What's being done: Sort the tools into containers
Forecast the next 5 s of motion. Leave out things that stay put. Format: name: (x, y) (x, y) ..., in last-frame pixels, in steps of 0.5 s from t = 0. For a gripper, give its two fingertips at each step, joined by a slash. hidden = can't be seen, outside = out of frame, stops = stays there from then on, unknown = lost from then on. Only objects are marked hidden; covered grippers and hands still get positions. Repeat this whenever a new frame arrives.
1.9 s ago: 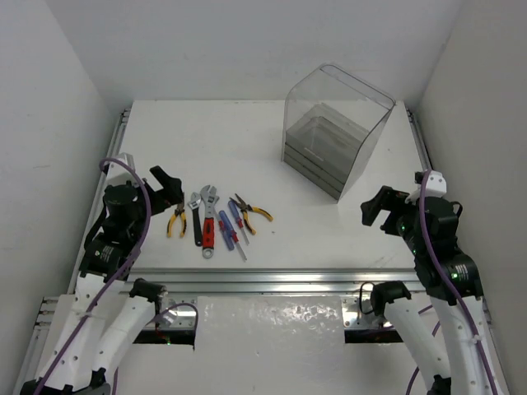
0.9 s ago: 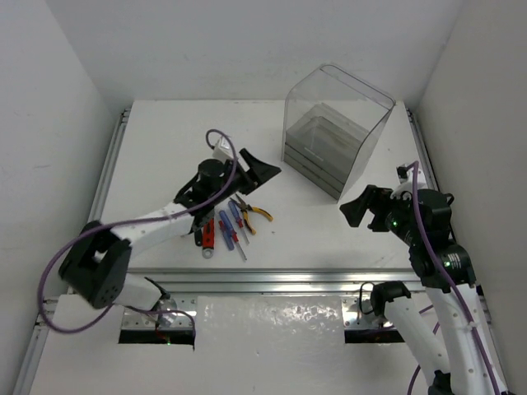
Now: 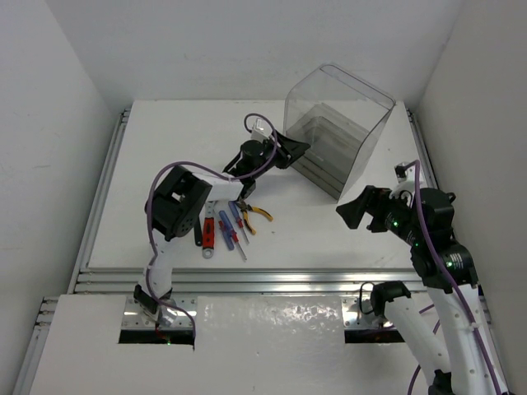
clear plastic organizer with lid and drawers: (334, 132) (336, 131) (336, 131) (338, 129) (345, 125) (344, 125) (343, 125) (332, 122) (333, 118) (340, 114) (342, 111)
robot's left gripper: (306, 150)/(309, 146) (311, 148)/(311, 147) (309, 146)/(309, 146) (306, 139)/(307, 138) (306, 120)/(306, 119) (303, 114)/(303, 114) (303, 112)/(303, 112) (287, 105)/(294, 96) (249, 119)/(263, 112) (225, 138)/(244, 132) (220, 153)/(241, 147)
robot's right gripper: (339, 207)/(364, 207) (337, 206)/(361, 206) (334, 205)/(358, 204) (330, 196)/(353, 197) (341, 193)/(346, 193) (342, 166)/(342, 166) (342, 135)/(342, 135) (350, 99)/(350, 99) (368, 81)/(368, 81) (391, 68)/(391, 68) (405, 49)/(405, 49)

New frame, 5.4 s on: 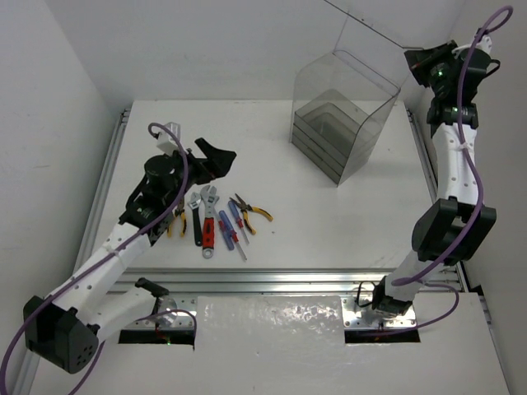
robot's left gripper: (210, 159)/(232, 153) (184, 173)/(210, 166) (159, 195)/(189, 188) (149, 197)/(180, 187) (144, 198)/(174, 186) (140, 198)/(170, 185) (142, 198)/(172, 186) (143, 198)/(174, 186) (131, 200)/(160, 185) stops
robot's right gripper: (408, 51)/(408, 51) (409, 48)/(409, 48) (404, 51)/(406, 52) (327, 90)/(345, 97) (247, 175)/(269, 162) (237, 211)/(248, 201) (239, 205)/(250, 195) (239, 206)/(250, 195) (208, 189)/(225, 181) (199, 216)/(211, 211) (203, 217)/(214, 214)

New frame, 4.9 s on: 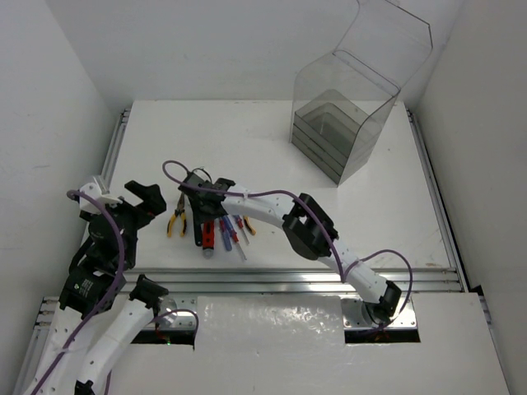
red-handled adjustable wrench: (208, 221) (211, 220) (215, 218) (218, 218) (221, 222) (223, 219) (224, 205) (268, 162) (308, 122) (326, 98) (336, 97)
robot's right gripper: (202, 219)/(213, 215) (206, 209)/(214, 207) (211, 210)/(220, 207) (213, 209)/(218, 207) (214, 212)/(218, 210) (212, 211)/(216, 210) (215, 195)/(219, 194) (267, 143)/(271, 143) (308, 108)/(312, 110) (324, 86)/(328, 87) (334, 85)/(338, 86)

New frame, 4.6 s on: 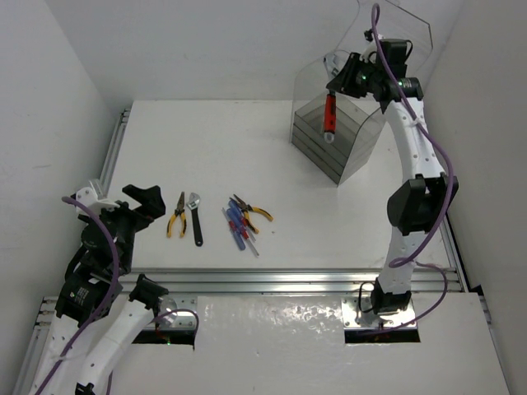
red-handled adjustable wrench: (330, 97) (337, 97) (340, 103) (341, 107) (337, 121) hidden hidden (336, 129) stops
robot's left gripper: (129, 201)/(158, 186) (130, 200)/(158, 187) (130, 200)/(159, 186) (131, 198)/(160, 185) (131, 198)/(160, 185) (131, 198)/(160, 185) (173, 196)/(202, 186) (194, 212)/(212, 205) (194, 215)/(210, 209) (187, 217)/(206, 209) (192, 220)/(206, 214)
robot's right gripper: (328, 85)/(333, 86) (334, 85)/(339, 85) (335, 91)/(340, 91) (337, 97)/(342, 96) (331, 89)/(345, 86) (303, 88)/(324, 81) (275, 162)/(300, 155) (285, 202)/(307, 194) (281, 203)/(302, 195) (276, 208)/(296, 200) (274, 210)/(294, 202)

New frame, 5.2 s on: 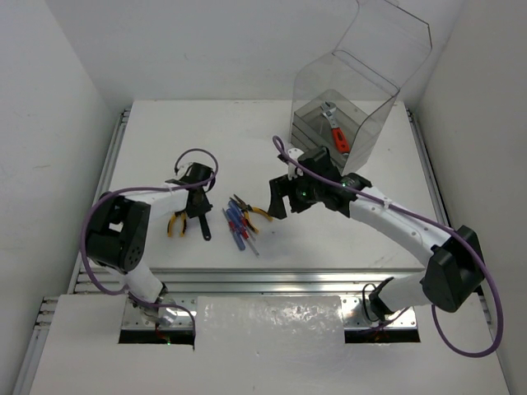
black-handled adjustable wrench: (201, 214) (207, 212) (214, 215) (221, 217) (228, 206) (271, 149) (317, 117) (326, 136) stops
robot's left gripper: (201, 214)/(204, 213) (210, 219)/(213, 218) (215, 218)/(218, 216) (219, 215)/(222, 213) (210, 216)/(230, 205) (165, 186)/(194, 175) (168, 198)/(198, 193) (170, 198)/(200, 193) (170, 198)/(199, 194) (173, 199)/(202, 196) (174, 199)/(203, 196)
robot's right gripper: (269, 213)/(288, 204) (246, 226)/(261, 218) (227, 232)/(241, 227) (217, 238)/(230, 237) (223, 230)/(223, 230) (284, 151)/(284, 151) (329, 113)/(329, 113) (330, 100)/(349, 92) outside (442, 21)/(442, 21) (412, 32)/(412, 32)

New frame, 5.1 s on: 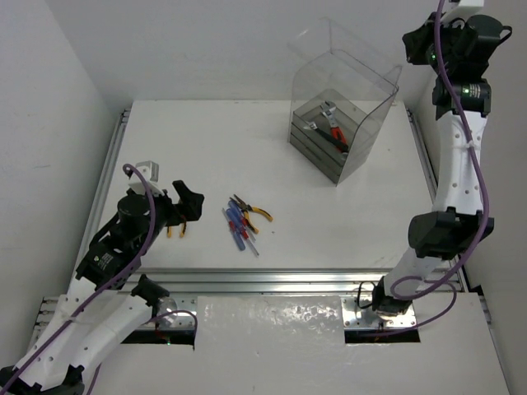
robot's left gripper: (174, 199)/(203, 196) (194, 197)/(220, 192) (278, 161)/(290, 150) (310, 145)/(314, 140) (316, 139)/(318, 137) (313, 145)/(316, 140) (317, 140)/(318, 139) (314, 139)/(314, 139) (296, 144)/(296, 144) (275, 144)/(284, 129) (191, 144)/(212, 127)
robot's right gripper: (407, 34)/(407, 34) (314, 113)/(346, 108) (340, 181)/(371, 181) (351, 185)/(383, 184) (346, 187)/(376, 185) (342, 187)/(371, 184) (338, 188)/(366, 184) (335, 189)/(363, 185) (331, 189)/(358, 185) (313, 194)/(339, 191) (264, 222)/(276, 215)

